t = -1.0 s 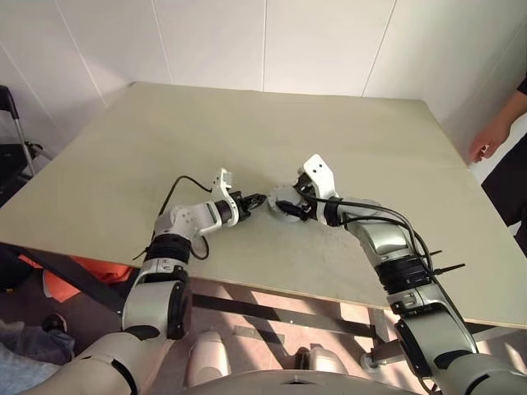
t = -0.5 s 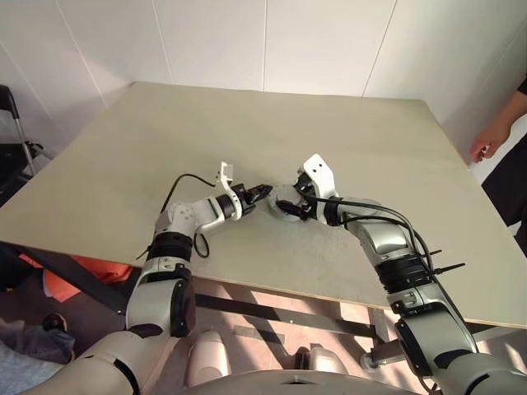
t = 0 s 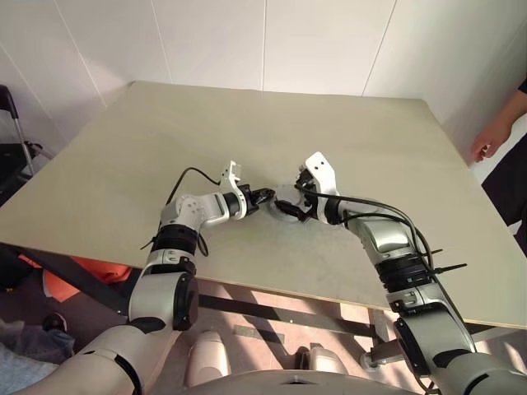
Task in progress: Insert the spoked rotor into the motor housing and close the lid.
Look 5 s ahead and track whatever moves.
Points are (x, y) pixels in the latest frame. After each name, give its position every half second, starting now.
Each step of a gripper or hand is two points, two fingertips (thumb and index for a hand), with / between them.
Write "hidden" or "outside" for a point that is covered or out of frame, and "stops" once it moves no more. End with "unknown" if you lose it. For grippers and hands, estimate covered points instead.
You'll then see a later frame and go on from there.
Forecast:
round gray motor housing: (289, 202) (290, 202) (287, 203) (285, 203) (284, 199) (283, 194) (257, 155) (253, 158) (255, 161) (252, 137) (249, 136)
left gripper: (275, 192)/(272, 196) (275, 192)/(272, 195) (273, 190)/(270, 194) (273, 190)/(269, 194) (264, 182)/(261, 186) (254, 172)/(250, 176) (238, 164)/(237, 170) (232, 151)/(236, 167) (232, 152)/(237, 169) (235, 158)/(240, 174) (236, 155)/(242, 170)
right gripper: (274, 202)/(295, 186) (282, 184)/(304, 170) (315, 207)/(320, 208) (290, 193)/(300, 207) (278, 189)/(289, 204) (269, 188)/(279, 200) (245, 146)/(253, 161) (239, 150)/(248, 163) (241, 152)/(251, 166) (240, 128)/(248, 144) (236, 127)/(246, 143)

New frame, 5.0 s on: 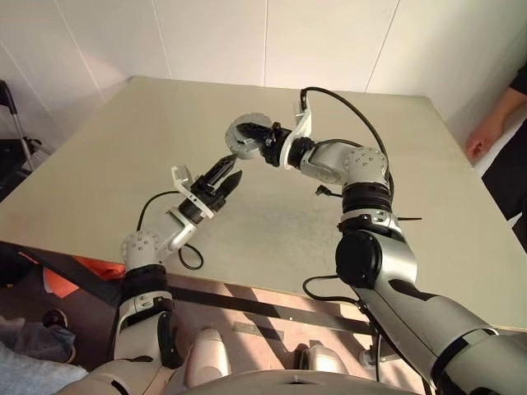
round gray motor housing: (249, 136) (249, 142) (249, 144) (249, 143) (249, 143) (195, 152) (177, 174) (168, 178) (171, 178) stops
left gripper: (236, 155)/(242, 170) (235, 146)/(241, 163) (240, 151)/(242, 162) (239, 150)/(241, 161) (238, 149)/(239, 161) (186, 156)/(188, 165) (168, 173)/(170, 183) (159, 177)/(160, 188) (201, 198)/(191, 196) (230, 201)/(214, 192) (225, 199)/(209, 190)
right gripper: (236, 127)/(246, 143) (235, 133)/(245, 149) (236, 135)/(245, 151) (237, 128)/(249, 149) (238, 122)/(254, 147) (248, 113)/(261, 137) (248, 114)/(261, 138) (254, 128)/(267, 146) (288, 183)/(301, 175) (303, 211)/(319, 188) (301, 209)/(316, 186)
human hand: (478, 156)/(469, 160) (471, 156)/(462, 157) (471, 155)/(462, 157) (475, 155)/(466, 158) (479, 155)/(469, 159) (476, 155)/(466, 159) (468, 154)/(458, 158) (455, 153)/(446, 156) outside outside outside

